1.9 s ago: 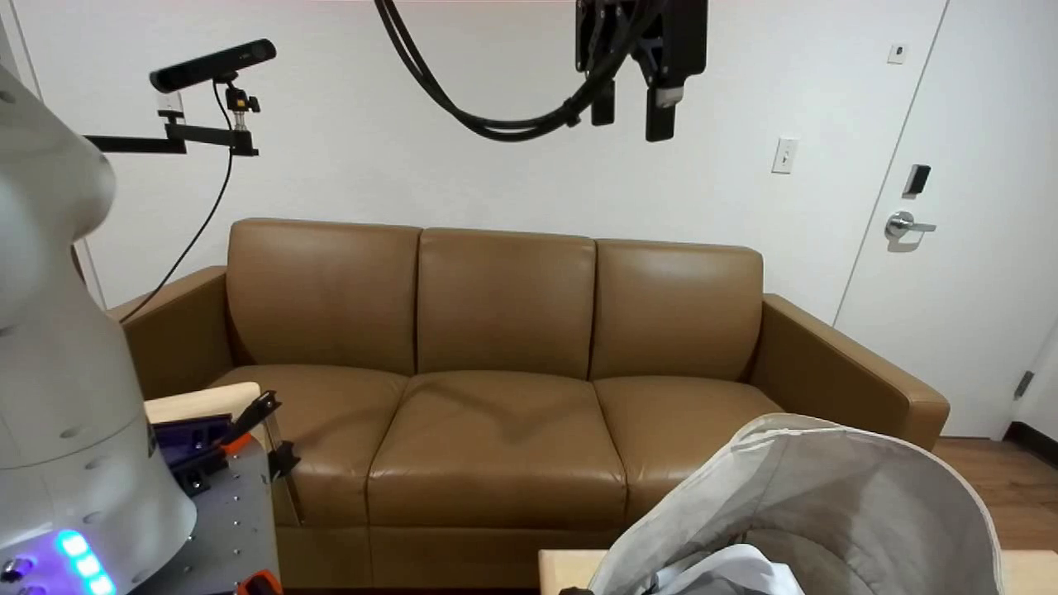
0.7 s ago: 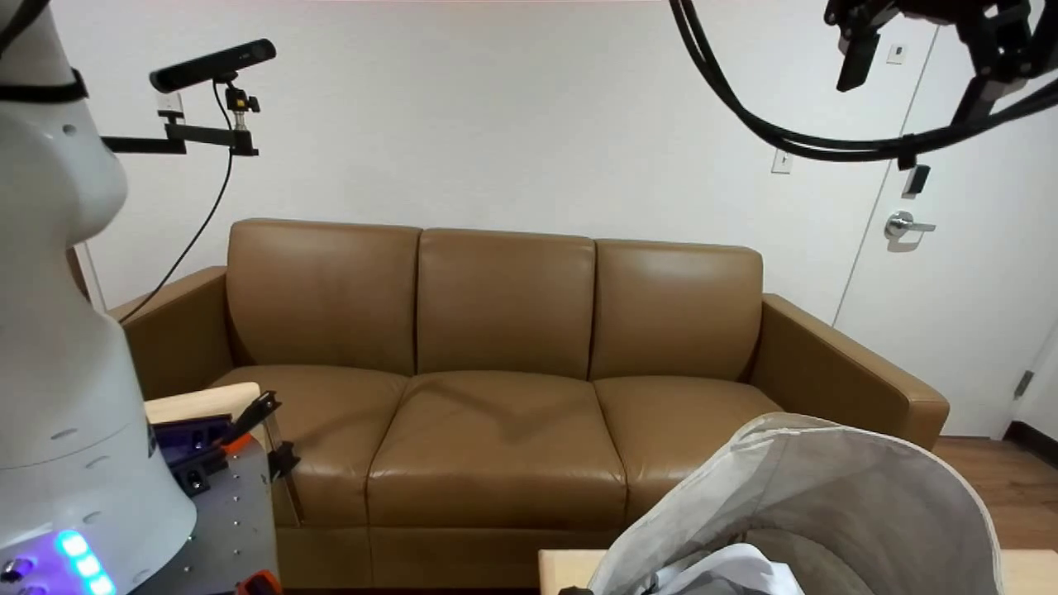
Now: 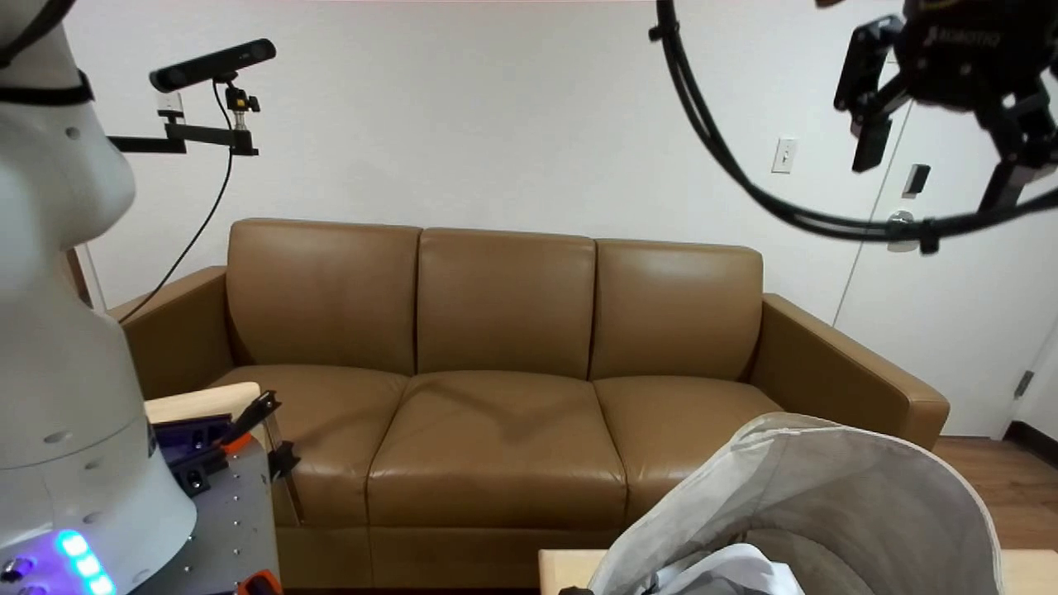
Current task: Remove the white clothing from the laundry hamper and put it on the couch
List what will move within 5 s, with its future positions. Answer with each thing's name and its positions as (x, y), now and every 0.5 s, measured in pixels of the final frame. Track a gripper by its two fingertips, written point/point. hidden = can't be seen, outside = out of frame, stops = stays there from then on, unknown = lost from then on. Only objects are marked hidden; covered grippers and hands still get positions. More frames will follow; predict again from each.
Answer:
white clothing: (724, 582) (724, 582) (724, 582) (724, 582) (724, 582) (724, 582) hidden hidden (766, 566) (786, 546) (798, 540)
gripper: (985, 219)/(869, 177) (804, 523)/(733, 431) (766, 593)/(703, 491) outside/(697, 567) outside/(724, 563) outside/(704, 562) outside/(716, 581) outside (827, 511)/(820, 505) (811, 413)/(804, 408) (820, 461)/(813, 454)

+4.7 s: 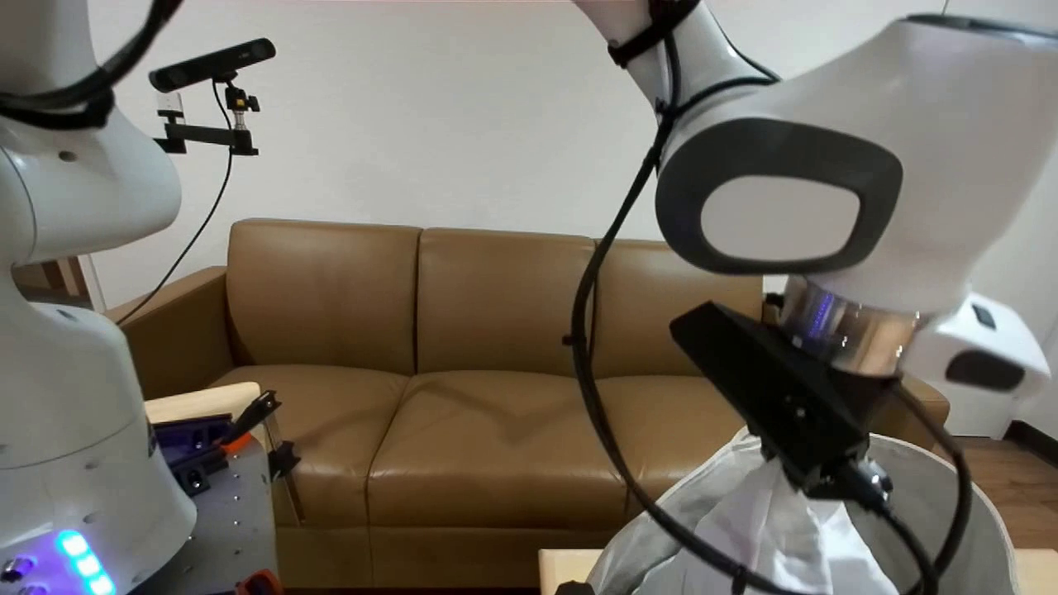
white clothing: (769, 567) (810, 520) (817, 385) (776, 359) (780, 440) (737, 365) (627, 309) (570, 325) (590, 445) (581, 437) (573, 402)
gripper: (780, 493)/(773, 485) (840, 382)/(832, 378) (799, 188)/(792, 187) (806, 172)/(798, 172) (785, 314)/(779, 311) (698, 233)/(693, 232) (635, 218)/(632, 217) (607, 256)/(604, 255) (581, 357)/(578, 355) (576, 346)/(573, 344) (570, 303)/(567, 302)

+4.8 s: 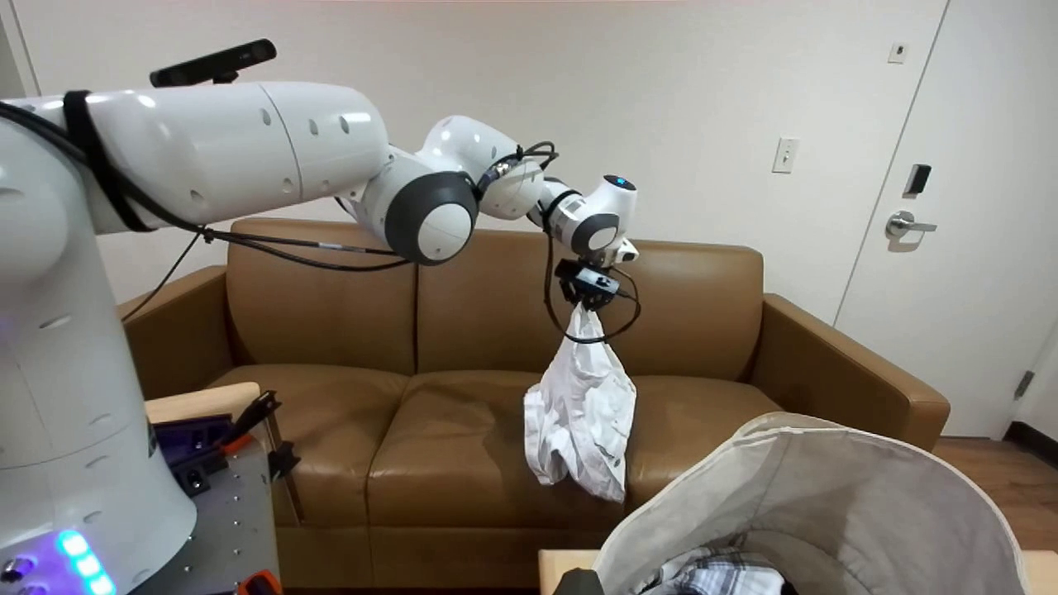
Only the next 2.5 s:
white clothing: (580, 412) (562, 387) (543, 393) (524, 402) (498, 419) (489, 425)
gripper: (578, 318)/(576, 316) (553, 298)/(550, 297) (523, 317)/(520, 316) (489, 320)/(487, 319) (474, 323)/(461, 316) (503, 326)/(475, 312)

